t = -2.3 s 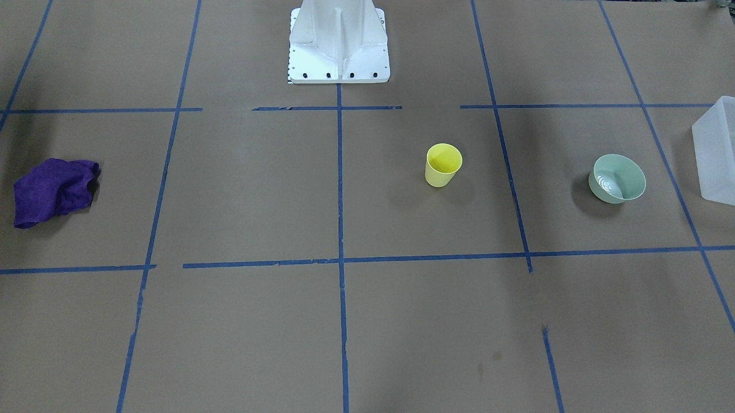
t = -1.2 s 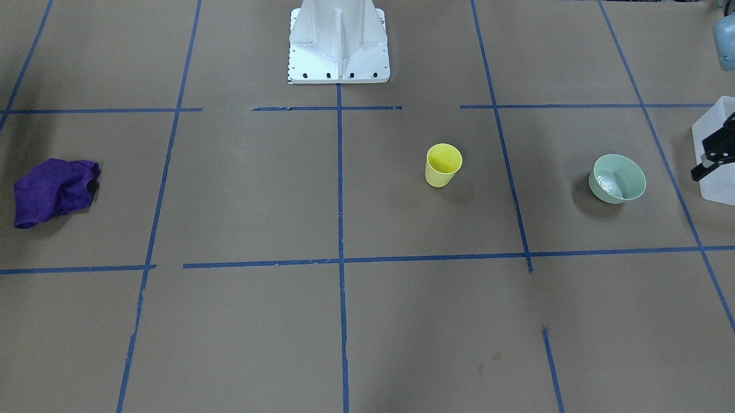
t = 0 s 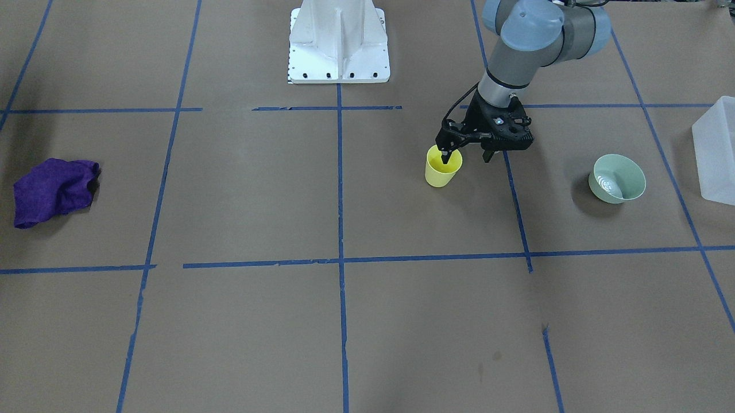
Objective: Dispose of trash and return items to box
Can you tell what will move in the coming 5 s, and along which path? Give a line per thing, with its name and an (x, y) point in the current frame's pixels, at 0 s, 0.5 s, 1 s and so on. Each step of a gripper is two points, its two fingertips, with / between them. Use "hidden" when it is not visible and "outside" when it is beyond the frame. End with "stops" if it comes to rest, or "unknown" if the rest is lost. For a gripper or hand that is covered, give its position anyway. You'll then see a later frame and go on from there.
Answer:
yellow cup: (443, 165) (442, 160) (440, 156) (524, 158) (628, 161) hidden hidden hidden hidden hidden hidden
purple cloth: (54, 190) (54, 190) (54, 190) (54, 190) (54, 190) (54, 190) (54, 190) (42, 182) (29, 174) (17, 166) (8, 165)
robot's left gripper: (484, 161)/(445, 162) (471, 157)/(438, 158) (457, 158)/(451, 158) (497, 149)/(496, 149) (633, 158)/(631, 158) outside outside outside outside outside outside
robot's right gripper: outside outside outside outside outside (42, 178)/outside (52, 176)/(15, 179) (40, 175)/(33, 176) (4, 152)/(1, 152) outside outside

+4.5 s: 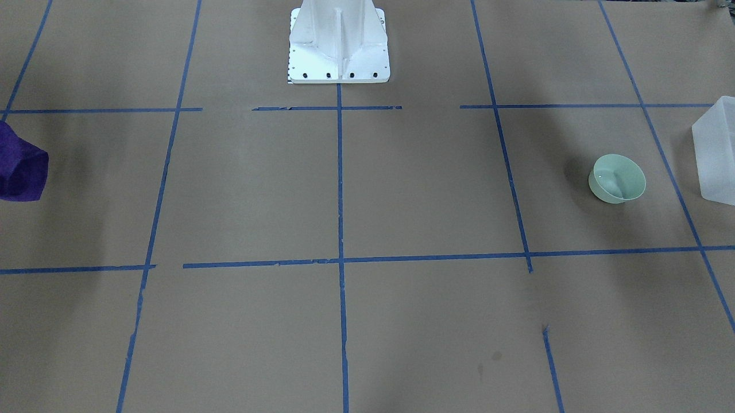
purple cloth: (16, 165) (8, 165) (2, 165) (1, 165) hidden hidden hidden hidden hidden hidden hidden
pale green bowl: (617, 179) (617, 179) (617, 179) (617, 179) (617, 179) (617, 179) (617, 179) (613, 174) (604, 163) (595, 152) (618, 148)
robot's left gripper: outside outside outside outside outside (734, 174)/(690, 162) (680, 179)/(644, 171) (654, 184)/(628, 178) (632, 183)/(631, 182) (612, 162)/(611, 162) (616, 153)/(615, 153)

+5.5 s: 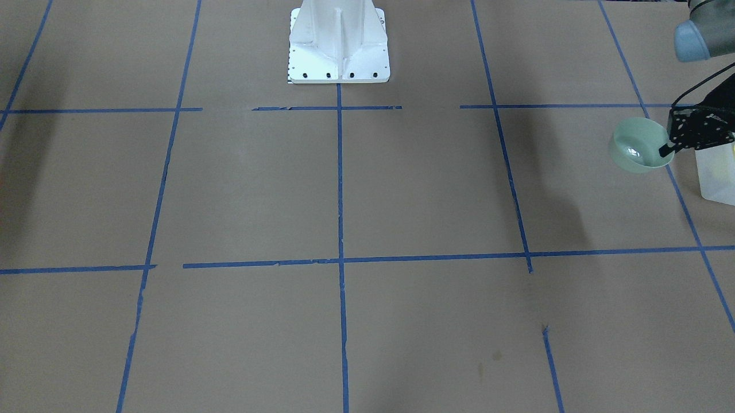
robot's left gripper: (660, 157)/(659, 156) outside outside outside outside outside outside outside outside outside outside

